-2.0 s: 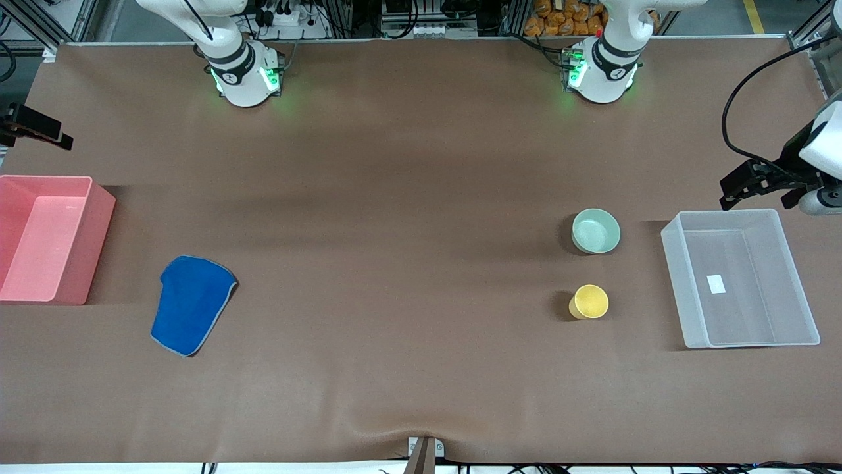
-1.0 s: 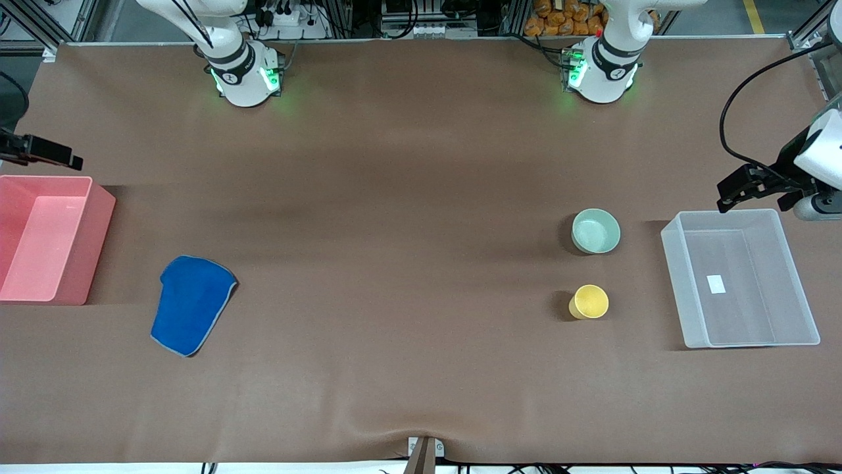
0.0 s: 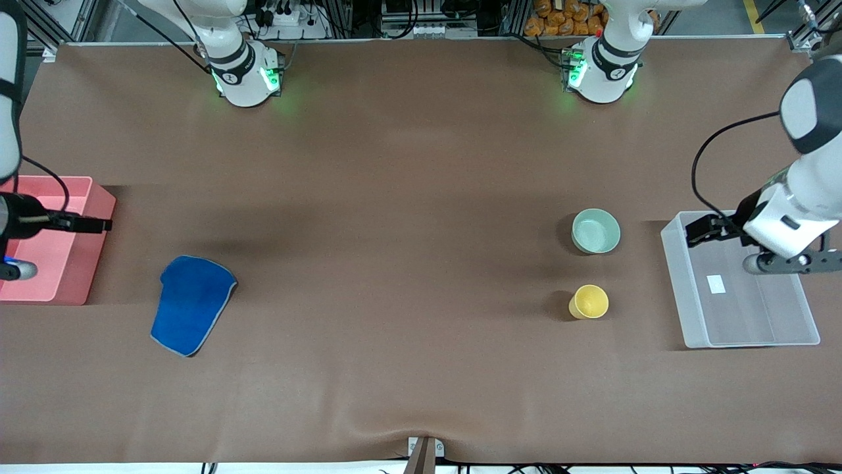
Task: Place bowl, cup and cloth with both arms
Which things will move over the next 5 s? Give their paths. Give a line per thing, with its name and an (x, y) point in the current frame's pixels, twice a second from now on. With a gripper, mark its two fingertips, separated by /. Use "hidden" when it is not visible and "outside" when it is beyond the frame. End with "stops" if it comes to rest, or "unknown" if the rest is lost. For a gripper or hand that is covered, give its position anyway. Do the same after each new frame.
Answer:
blue cloth: (192, 304) (192, 304) (192, 304) (192, 304) (192, 304) (188, 299) (187, 299) (178, 299) (165, 290) (155, 277) (138, 259)
yellow cup: (588, 303) (588, 303) (588, 303) (588, 303) (588, 303) (589, 304) (595, 309) (621, 311) (685, 298) (732, 293) (750, 296)
robot's left gripper: (692, 242)/(741, 240) (662, 269)/(707, 268) (625, 294)/(665, 294) (608, 301)/(646, 301) (602, 308)/(636, 306) (599, 308)/(628, 306) (607, 309)/(613, 308) (629, 311)/(630, 311) (699, 298)/(701, 298) (773, 283)/(775, 283) (758, 302)/(760, 302)
robot's right gripper: (68, 216)/(109, 224) (109, 245)/(143, 258) (138, 263)/(167, 280) (155, 264)/(181, 281) (165, 268)/(181, 278) (174, 272)/(175, 273) (171, 274)/(172, 274) (162, 273)/(163, 273) (154, 268)/(155, 269) (145, 258)/(146, 258) (130, 240)/(131, 241)

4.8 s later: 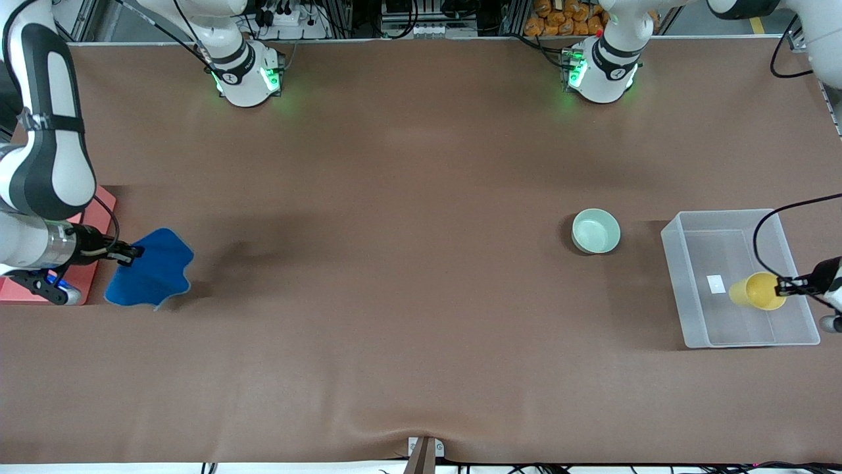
blue cloth: (150, 270) (121, 243) (77, 212) (36, 180) (18, 175) (11, 194) (13, 203) (15, 213) (18, 222) (41, 242) (58, 252)
yellow cup: (758, 291) (738, 303) (727, 310) stops
robot's left gripper: (778, 292)/(780, 292) (748, 304)/(749, 304) (743, 311)/(745, 311) (734, 313)/(747, 313) (739, 305)/(780, 307) (728, 279)/(771, 282) (671, 260)/(711, 262) (621, 248)/(656, 249) (610, 235)/(638, 236) (610, 231)/(628, 231) (620, 237)/(621, 237)
robot's right gripper: (140, 250)/(141, 251) (113, 219)/(115, 220) (56, 190)/(58, 190) outside/(2, 146) outside outside outside outside outside (24, 227)/(25, 227) (55, 238)/(56, 237)

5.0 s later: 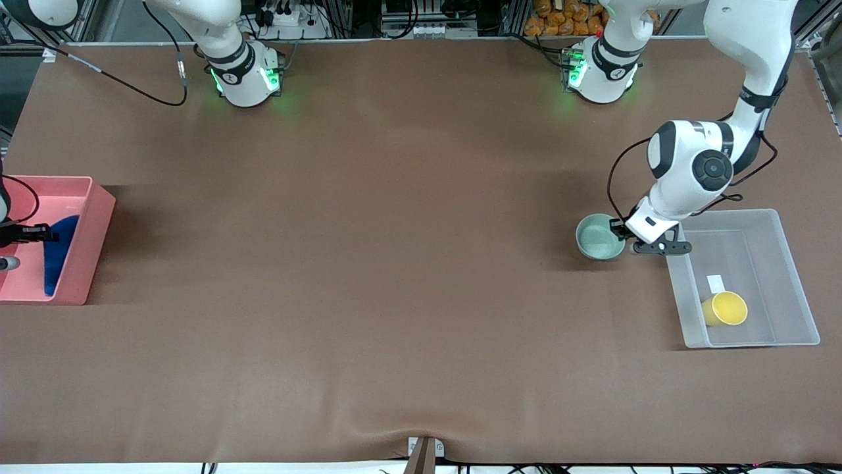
pale green bowl: (600, 237) (654, 243) (697, 246) (727, 245) (747, 246) (733, 250) (726, 251) stops
robot's left gripper: (620, 237)/(621, 237) (662, 245)/(663, 245) (747, 239)/(748, 239) (781, 238)/(782, 238) (772, 248)/(773, 248) (755, 252)/(756, 252) (744, 254)/(751, 254) (736, 262)/(763, 266) (762, 267)/(804, 274) (751, 262)/(796, 267) (705, 265)/(752, 262)
robot's right gripper: (56, 237)/(57, 237) (59, 233)/(60, 233) (64, 229)/(65, 229) (67, 226)/(68, 226) (66, 228)/(73, 227) (50, 236)/(78, 232) (20, 234)/(54, 228) (8, 221)/(47, 220) (35, 204)/(76, 209) (28, 166)/(74, 173) (31, 143)/(78, 151)

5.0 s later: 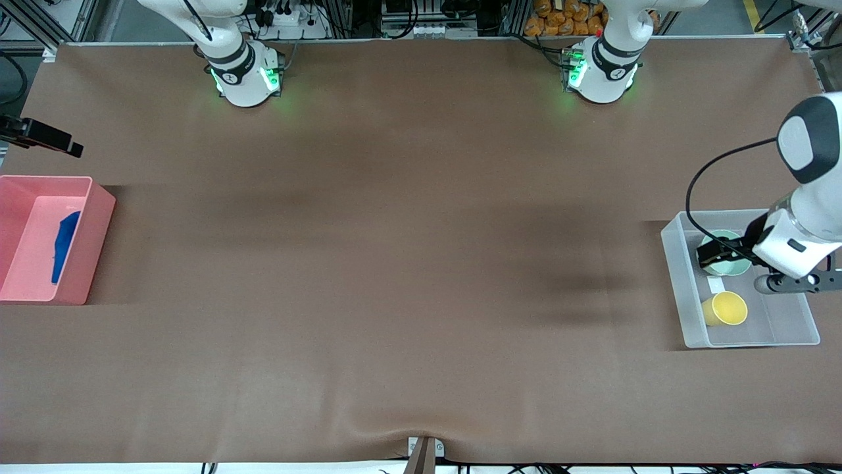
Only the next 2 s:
robot's left gripper: (703, 264)/(751, 261) (723, 226)/(775, 223) (726, 215)/(780, 215) (734, 215)/(789, 215) (731, 211)/(786, 213)

